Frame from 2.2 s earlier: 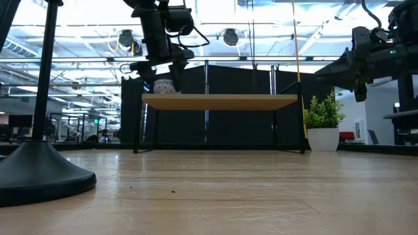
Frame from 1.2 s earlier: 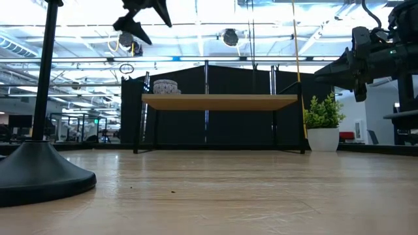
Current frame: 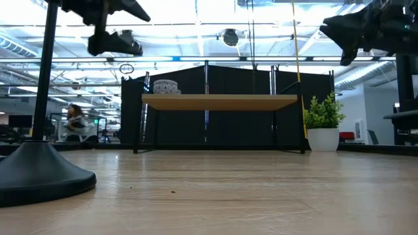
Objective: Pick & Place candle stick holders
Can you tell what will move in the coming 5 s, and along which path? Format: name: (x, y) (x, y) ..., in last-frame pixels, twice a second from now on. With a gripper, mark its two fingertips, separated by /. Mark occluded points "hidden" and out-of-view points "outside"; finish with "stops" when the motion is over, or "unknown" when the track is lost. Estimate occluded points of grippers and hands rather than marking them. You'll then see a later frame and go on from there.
robot's left gripper: (140, 53)/(149, 21) (119, 57)/(119, 22) (110, 67)/(106, 34) (107, 58)/(97, 24) (104, 60)/(91, 26) (103, 63)/(90, 29) (104, 61)/(91, 27) (105, 59)/(92, 24) stops
robot's right gripper: (323, 31)/(320, 37) (316, 16)/(314, 23) outside/(303, 7) outside outside outside outside outside outside outside outside

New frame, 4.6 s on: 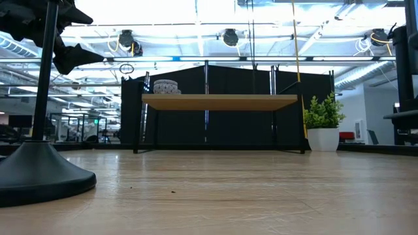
robot's left gripper: (105, 59)/(92, 24) (104, 59)/(92, 24) (104, 59)/(91, 24) (103, 62)/(91, 28) (103, 62)/(91, 28) (103, 62)/(91, 28) (103, 62)/(91, 28) (102, 66)/(89, 33) stops

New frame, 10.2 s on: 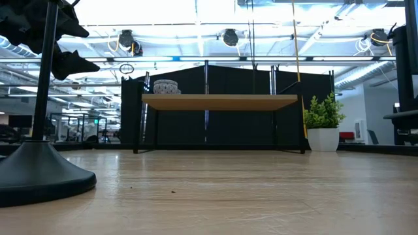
pink candle holder: hidden hidden hidden hidden hidden hidden hidden hidden (417, 140) (399, 129) (332, 89)
robot's right gripper: outside outside outside outside outside outside outside outside outside outside/(379, 173) (320, 110)/(305, 123)

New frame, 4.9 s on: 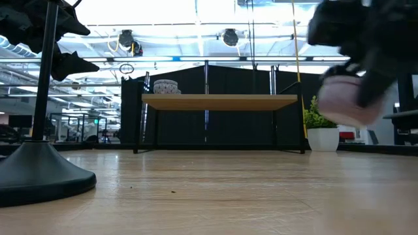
pink candle holder: (349, 101) (263, 40) (230, 30) (217, 59) (217, 76) (221, 80) (227, 86) stops
robot's left gripper: (100, 70)/(89, 36) (101, 68)/(90, 34) (102, 65)/(91, 30) (104, 60)/(93, 23) stops
robot's right gripper: (342, 126)/(322, 136) (246, 46)/(245, 60) (219, 34)/(225, 40) (210, 74)/(216, 72) (211, 87)/(217, 85) (216, 92)/(222, 90) (222, 97)/(227, 95) stops

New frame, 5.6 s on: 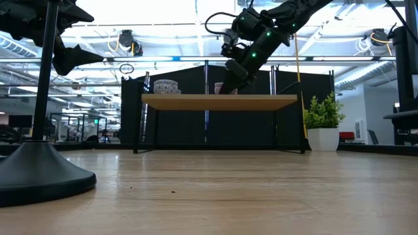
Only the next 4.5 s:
robot's left gripper: (104, 59)/(93, 22) (104, 60)/(93, 22) (104, 60)/(93, 22) (104, 60)/(93, 22) (104, 60)/(93, 22) (104, 60)/(93, 22) (104, 59)/(94, 21) (110, 43)/(97, 1) (119, 34)/outside (145, 30)/outside
robot's right gripper: (221, 104)/(228, 103) (223, 105)/(230, 102) (224, 104)/(231, 100) (223, 103)/(232, 101) (221, 101)/(230, 99) (219, 101)/(231, 99) (214, 86)/(226, 85) (221, 67)/(233, 69) (226, 70)/(240, 75) (252, 44)/(264, 59)

